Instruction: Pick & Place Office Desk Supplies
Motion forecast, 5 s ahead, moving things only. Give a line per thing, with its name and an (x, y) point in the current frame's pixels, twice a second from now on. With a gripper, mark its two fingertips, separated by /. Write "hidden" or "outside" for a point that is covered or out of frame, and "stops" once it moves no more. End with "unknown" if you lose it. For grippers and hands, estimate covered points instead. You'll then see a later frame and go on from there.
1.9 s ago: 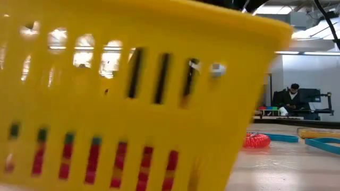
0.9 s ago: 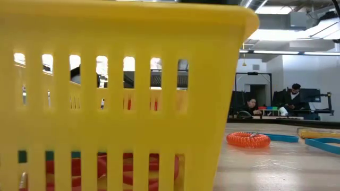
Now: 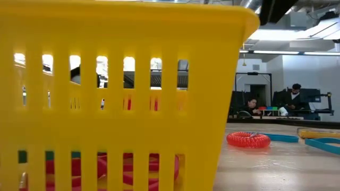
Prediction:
black robot gripper: (262, 25)/(275, 23) (325, 33)/(333, 33) (330, 64)/(335, 64) (336, 96)/(338, 96) (339, 122)/(339, 122) (339, 128)/(339, 128) (339, 133)/(339, 134) (339, 138)/(339, 141) (339, 141)/(339, 143) (339, 135)/(339, 138) (339, 130)/(339, 132)

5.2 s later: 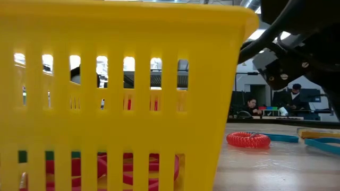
yellow crayon box: (324, 134) (324, 134) (324, 134) (322, 133) (317, 131) (308, 125) (285, 106) (250, 74) (220, 55) (195, 53) (178, 56)
black robot gripper: (339, 128)/(339, 132) (339, 132)/(339, 134) (339, 135)/(339, 137) (338, 135)/(339, 137) (332, 129)/(335, 132) (320, 120)/(325, 122) (294, 86)/(300, 86) (257, 40)/(263, 39) (224, 26)/(229, 26) (198, 25)/(204, 25) (181, 30)/(186, 30)

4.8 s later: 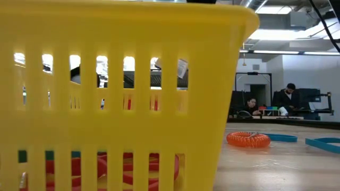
yellow crayon box: (180, 51) (176, 64) (172, 77) (168, 91) hidden hidden hidden hidden hidden hidden hidden
black robot gripper: (183, 24)/(189, 24) (177, 38)/(183, 38) (171, 53)/(178, 53) (162, 57)/(179, 57) (159, 54)/(180, 54) (166, 45)/(185, 45) (175, 34)/(191, 34) outside outside outside outside

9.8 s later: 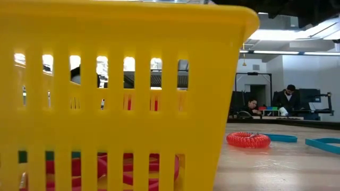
teal rubber band: (272, 137) (272, 137) (272, 137) (272, 137) (272, 137) (272, 137) (272, 137) (272, 137) (272, 137) (275, 127) (256, 85)
black robot gripper: (210, 24)/(220, 27) (213, 30)/(223, 32) (228, 53)/(236, 55) (244, 90)/(249, 92) (247, 115)/(253, 118) (249, 123)/(256, 126) (250, 131)/(259, 134) (248, 132)/(256, 136) (246, 132)/(252, 136) (248, 120)/(253, 123) (233, 78)/(239, 80)

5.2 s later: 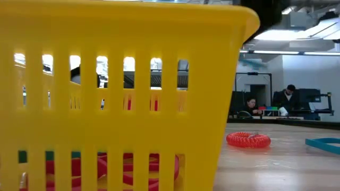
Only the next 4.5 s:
teal rubber band: (242, 62) hidden hidden hidden hidden hidden (143, 77) (144, 72) hidden hidden
black robot gripper: (223, 56)/(228, 57) (194, 29)/(199, 31) (182, 23)/(187, 25) (173, 19)/(178, 20) (165, 22)/(170, 24) (146, 34)/(151, 36) (138, 57)/(143, 58) (134, 57)/(142, 58) (105, 75)/(135, 81) (140, 52)/(162, 55)

